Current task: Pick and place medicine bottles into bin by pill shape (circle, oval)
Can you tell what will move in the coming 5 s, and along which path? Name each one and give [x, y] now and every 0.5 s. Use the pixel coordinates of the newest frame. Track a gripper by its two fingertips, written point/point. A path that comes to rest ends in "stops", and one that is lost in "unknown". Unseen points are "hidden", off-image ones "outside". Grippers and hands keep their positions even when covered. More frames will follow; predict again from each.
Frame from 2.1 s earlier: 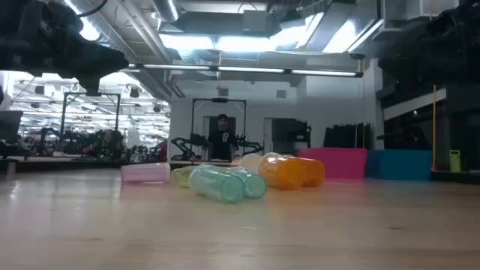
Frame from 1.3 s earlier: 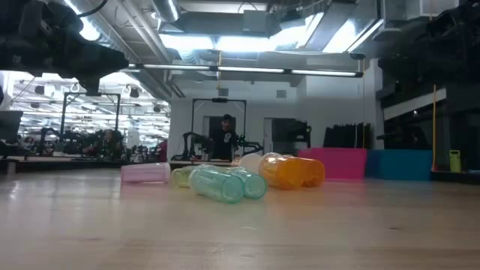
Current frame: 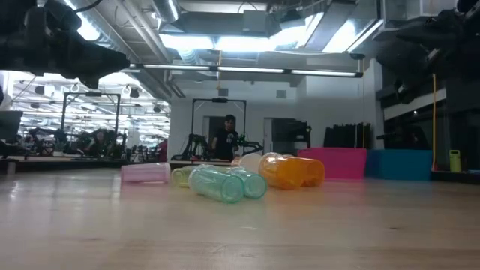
robot's left gripper: [129, 62]/[126, 58] [129, 62]/[126, 58] [129, 62]/[126, 58] [131, 69]/[131, 65] [130, 73]/[131, 70] stops
robot's right gripper: [393, 36]/[376, 60] [359, 24]/[348, 46] [319, 60]/[324, 71] [302, 60]/[307, 66] [292, 77]/[301, 77] [286, 58]/[299, 61] [282, 62]/[294, 72] [285, 116]/[296, 125] [281, 157]/[293, 158] [277, 175]/[289, 173] [276, 180]/[288, 177]

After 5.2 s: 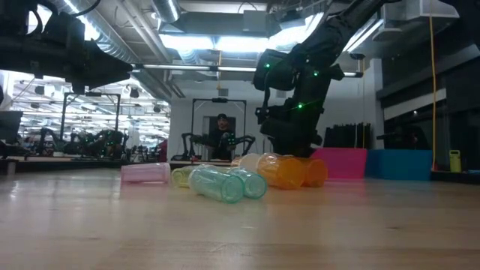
small orange pill bottle: hidden hidden [279, 139] [298, 136] [317, 134] [334, 132] [340, 129] [344, 127] [357, 132] [369, 137] [375, 140]
robot's right gripper: [277, 180]/[287, 178] [278, 179]/[286, 178] [269, 147]/[277, 146] [284, 102]/[290, 103] [307, 120]/[317, 119] [327, 145]/[337, 144] [334, 133]/[344, 132] [333, 132]/[341, 132] [354, 134]/[362, 133] [372, 144]/[383, 142] [366, 150]/[378, 148]

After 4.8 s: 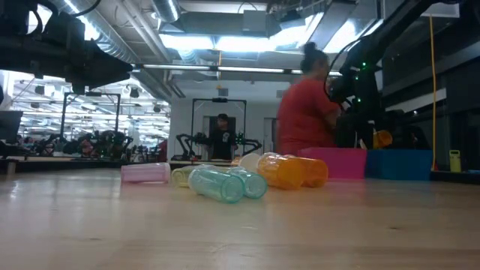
orange pill bottle: [307, 172] [307, 172] [307, 172] [307, 172] [307, 172] [307, 172] [307, 172] [307, 172] [309, 172] [313, 172] [326, 144]
robot's right gripper: [370, 150]/[381, 148] [366, 150]/[378, 148] [366, 151]/[383, 147] [323, 116]/[338, 125] [289, 92]/[298, 109] [294, 92]/[306, 105] [291, 99]/[309, 109] [294, 138]/[315, 147] [294, 170]/[315, 173] [298, 179]/[319, 180] [306, 156]/[318, 157]

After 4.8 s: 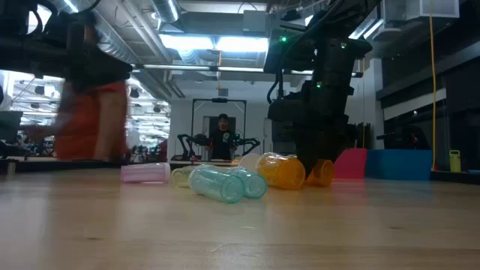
orange pill bottle: [314, 172] [344, 102] [364, 106] [378, 132] hidden hidden hidden hidden hidden hidden hidden
large orange pill bottle: [281, 171] [281, 171] [281, 171] [281, 171] [281, 171] [281, 171] [281, 171] [281, 171] [281, 171] [287, 171] [292, 171]
robot's right gripper: [302, 178]/[315, 179] [336, 103]/[348, 102] [357, 110]/[370, 107] [375, 141]/[388, 136] [378, 146]/[396, 139] [336, 135]/[354, 138] [263, 74]/[273, 91] [251, 87]/[267, 109] [262, 129]/[290, 145] [272, 169]/[302, 177] [274, 180]/[301, 183]

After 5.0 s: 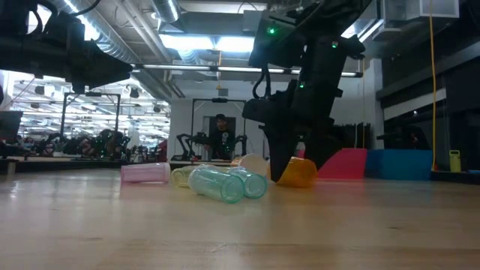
large orange pill bottle: [292, 171] [301, 165] [342, 95] [356, 104] [370, 112] [381, 124] [384, 140] hidden hidden hidden hidden
robot's right gripper: [274, 180]/[301, 183] [287, 174]/[304, 175] [330, 105]/[345, 102] [359, 110]/[372, 104] [363, 120]/[376, 117] [372, 133]/[386, 130] [376, 150]/[389, 146] [375, 150]/[393, 144] [325, 113]/[341, 114] [262, 101]/[279, 108] [230, 123]/[252, 134]

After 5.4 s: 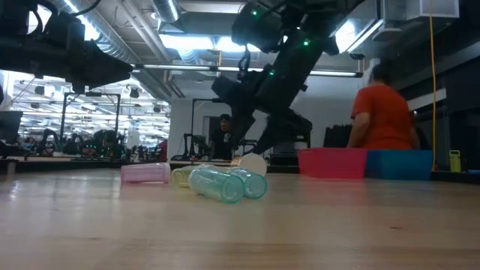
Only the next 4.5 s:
orange bottle with white cap: [248, 167] [262, 168] [273, 169] [278, 165] [315, 109] [350, 75] [375, 124] [386, 135] hidden hidden
robot's right gripper: [230, 148]/[253, 155] [244, 168]/[268, 170] [258, 176]/[277, 174] [270, 174]/[283, 172] [309, 105]/[319, 96] [353, 78]/[366, 72] [365, 135]/[380, 133] [376, 142]/[392, 139] [374, 142]/[392, 139] [327, 128]/[343, 132]

